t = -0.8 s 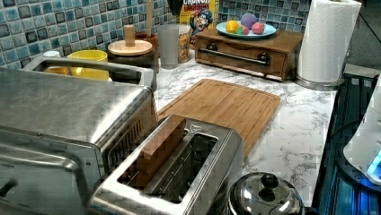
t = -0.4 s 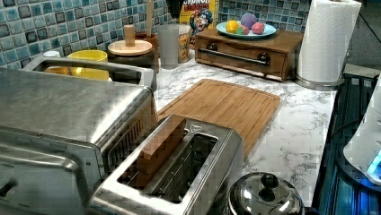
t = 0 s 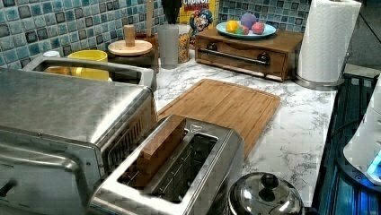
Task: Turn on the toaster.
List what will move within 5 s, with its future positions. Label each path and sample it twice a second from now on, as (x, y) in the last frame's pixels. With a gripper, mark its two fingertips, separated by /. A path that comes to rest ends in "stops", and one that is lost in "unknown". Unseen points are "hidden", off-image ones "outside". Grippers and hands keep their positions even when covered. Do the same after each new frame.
brown wooden toast block: (160, 152) (160, 152) (160, 152) (160, 152) (160, 152) (160, 152) (160, 152) (160, 152) (160, 152) (160, 153) (159, 160)
black robot gripper: (172, 26)/(170, 23) (186, 43)/(185, 40) (201, 60)/(200, 57) (204, 64)/(204, 61) (211, 80)/(211, 77) (217, 96)/(217, 92) (212, 100)/(213, 97) (210, 111)/(211, 107) (210, 121)/(212, 118) (210, 126)/(211, 122) (206, 133)/(208, 129)

